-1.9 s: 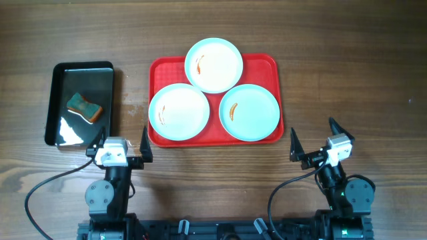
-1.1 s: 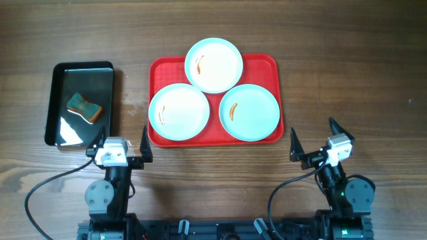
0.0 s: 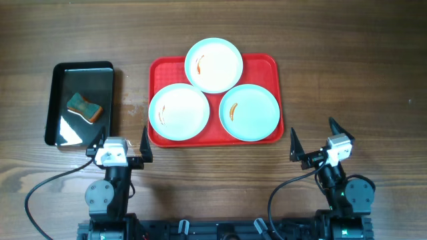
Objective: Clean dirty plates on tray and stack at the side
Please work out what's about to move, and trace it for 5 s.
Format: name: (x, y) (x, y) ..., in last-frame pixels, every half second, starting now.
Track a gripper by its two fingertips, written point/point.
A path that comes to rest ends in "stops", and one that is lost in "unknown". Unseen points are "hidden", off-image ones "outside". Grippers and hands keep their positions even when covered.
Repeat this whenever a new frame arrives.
robot's left gripper: (105, 127)/(143, 128) (105, 127)/(143, 128) (105, 127)/(143, 128) (105, 127)/(143, 128) (105, 127)/(143, 128) (105, 127)/(143, 128) (105, 127)/(143, 128) (111, 122)/(149, 127) (170, 143)/(192, 181) (151, 124)/(178, 147) (156, 118)/(178, 125)

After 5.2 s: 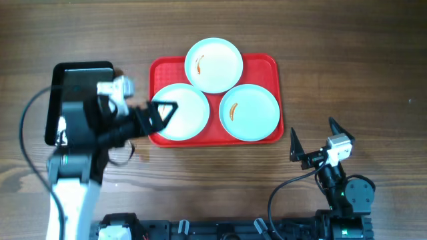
robot's left gripper: (152, 111)/(175, 106) (106, 96)/(133, 72) (65, 102)/(85, 76) (80, 110)/(97, 88) (82, 116)/(97, 98) (89, 111)/(94, 106) (84, 124)/(105, 102) (96, 118)/(100, 114) (87, 123)/(106, 102) (80, 110)/(99, 89) (85, 97)/(85, 97)

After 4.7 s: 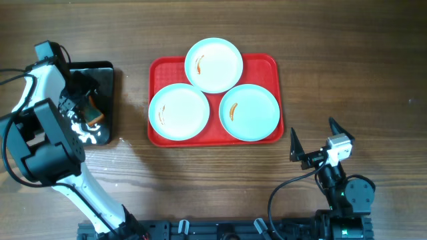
green and orange sponge: (89, 110) (87, 111) (87, 111) (87, 112) (90, 112) (90, 106) (51, 53) (71, 89) hidden (62, 49) hidden
robot's left gripper: (81, 105)/(95, 88) (76, 106)/(91, 90) (77, 119)/(99, 97) (78, 111)/(97, 97) (84, 118)/(100, 106) (92, 111)/(92, 110) (55, 55)/(55, 55) (70, 96)/(70, 96) (56, 48)/(56, 48) (77, 85)/(77, 85) (80, 89)/(80, 89)

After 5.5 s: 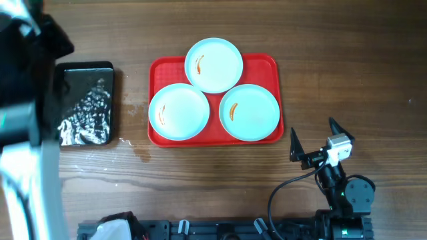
green and orange sponge: hidden (113, 74) (152, 89) (166, 98) (165, 101) stops
robot's left gripper: (37, 15)/(37, 15) (118, 78)/(118, 78) (167, 100)/(167, 100) (167, 101)/(167, 101) (166, 104)/(167, 104) (166, 103)/(168, 103) (167, 103)/(167, 103) (167, 102)/(167, 102) (167, 102)/(167, 102) (167, 100)/(167, 100) (169, 105)/(169, 105)
robot's right gripper: (293, 128)/(329, 118) (293, 128)/(329, 118) (291, 130)/(326, 118) (277, 151)/(287, 132) (279, 107)/(297, 105) (233, 59)/(251, 58) (208, 93)/(223, 91) (202, 100)/(212, 98) (201, 105)/(210, 104) (204, 106)/(207, 105) (205, 104)/(205, 104)

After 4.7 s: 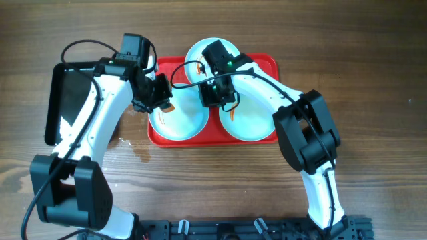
green and orange sponge: (165, 99) (168, 104) (179, 112) (178, 115) hidden (175, 100) (174, 101) stops
robot's left gripper: (168, 100)/(168, 100) (170, 106)/(170, 106) (181, 114)/(181, 114) (169, 113)/(169, 113) (162, 106)/(162, 106) (178, 106)/(178, 106) (178, 100)/(179, 100) (159, 104)/(176, 99) (161, 100)/(175, 95) (167, 101)/(176, 98) (171, 99)/(171, 99)

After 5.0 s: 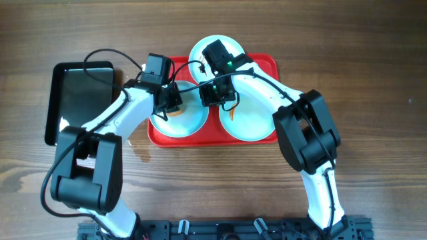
green and orange sponge: (173, 104) (170, 106) (167, 108) (164, 109) (168, 106) (178, 109) (160, 114) (158, 112) (160, 110) (158, 112) (156, 113)
light blue plate: (179, 109) (179, 109) (178, 109) (178, 109) (177, 110) (177, 110) (177, 112) (183, 107) (200, 92) (206, 86) (206, 86)
robot's left gripper: (171, 99)/(171, 99) (188, 107)/(188, 107) (183, 111)/(183, 110) (153, 108)/(153, 108) (166, 98)/(166, 98) (182, 105)/(182, 105) (150, 110)/(150, 110) (158, 96)/(158, 96) (162, 105)/(162, 105) (155, 106)/(155, 106) (154, 109)/(154, 109)
robot's right gripper: (205, 103)/(205, 103) (205, 103)/(205, 103) (205, 103)/(205, 103) (205, 104)/(205, 104) (204, 104)/(205, 104) (204, 104)/(205, 104) (203, 105)/(203, 105) (205, 108)/(205, 108) (228, 85)/(229, 84) (232, 78)/(232, 78) (225, 80)/(225, 80)

